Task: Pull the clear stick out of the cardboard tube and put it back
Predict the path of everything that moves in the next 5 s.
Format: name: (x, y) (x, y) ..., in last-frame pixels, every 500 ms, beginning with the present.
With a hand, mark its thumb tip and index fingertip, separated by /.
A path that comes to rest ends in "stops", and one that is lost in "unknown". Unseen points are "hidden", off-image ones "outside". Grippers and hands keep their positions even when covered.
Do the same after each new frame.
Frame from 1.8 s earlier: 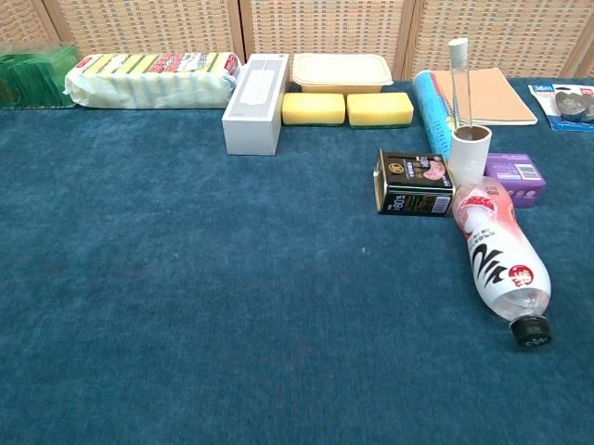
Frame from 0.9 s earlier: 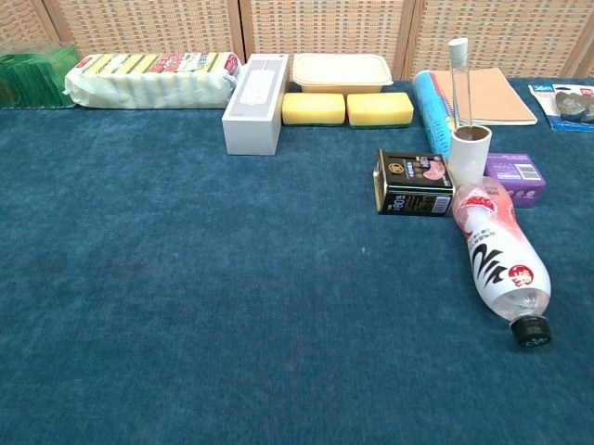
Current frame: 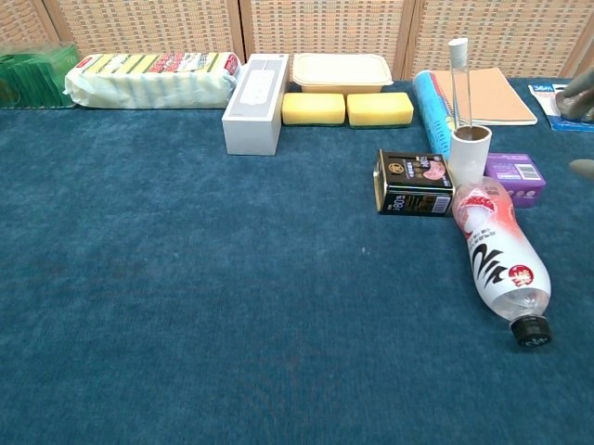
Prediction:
five-fingered robot hand: (571, 166)/(562, 94) (519, 159)/(515, 99) (505, 149)/(506, 98) (472, 136)/(476, 87) (458, 125)/(462, 80) (468, 118)/(471, 71) (456, 126)/(461, 79) (447, 131)/(450, 90) (450, 129)/(454, 97) (450, 130)/(456, 101) (444, 132)/(450, 106)

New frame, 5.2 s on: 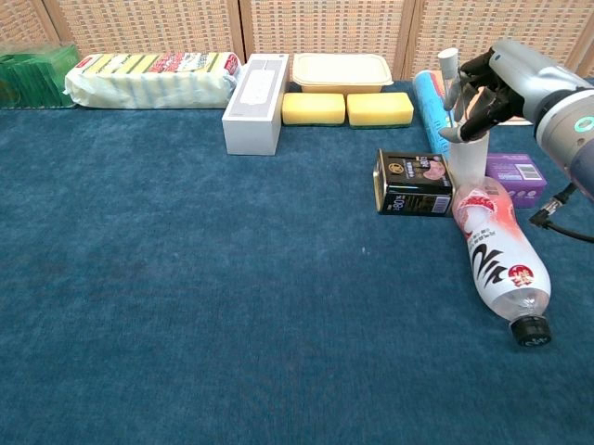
clear stick with white cap: (458, 115) (458, 118) (457, 123) (458, 116) (467, 99) (468, 80) (461, 54) (470, 44) (487, 37) (548, 4) hidden
five-fingered robot hand: (440, 133)/(446, 108) (440, 129)/(450, 109) (438, 130)/(451, 110) (435, 120)/(450, 104) (437, 96)/(456, 81) (435, 76)/(457, 61) (427, 51)/(451, 35) (437, 32)/(462, 15) (457, 17)/(483, 0) outside outside

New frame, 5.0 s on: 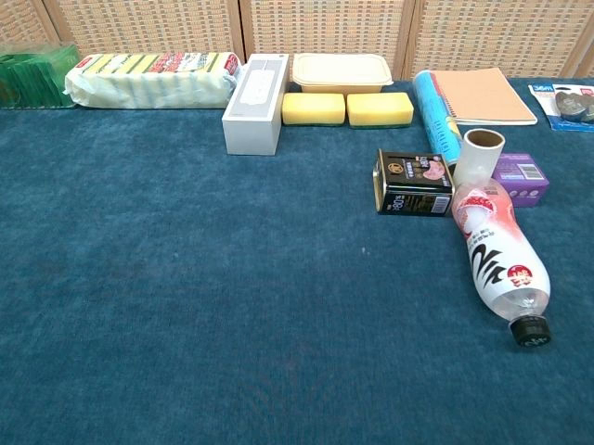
clear stick with white cap: hidden hidden hidden (547, 152) (441, 139) (360, 79) (357, 95) (396, 89) (416, 60) (407, 23) (435, 3)
five-fingered robot hand: outside outside outside (484, 120)/(544, 100) (373, 124)/(430, 105) (312, 70)/(347, 44) (303, 88)/(342, 60) (343, 85)/(379, 57) (365, 57)/(401, 31) (362, 16)/(394, 0) outside

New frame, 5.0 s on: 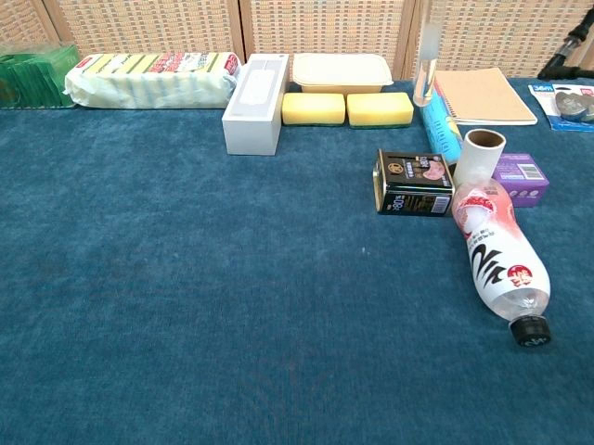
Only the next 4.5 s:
clear stick with white cap: (435, 3) (478, 5) (509, 26) (524, 36) (508, 53) (487, 62) (482, 73) (487, 96) (479, 108) (466, 108)
five-fingered robot hand: outside (449, 0)/(476, 0) (472, 13)/(498, 0) (486, 21)/(512, 3) (471, 41)/(499, 18) (450, 55)/(476, 34) (445, 69)/(468, 50) (453, 101)/(474, 84) (447, 114)/(466, 98) (443, 112)/(452, 95)

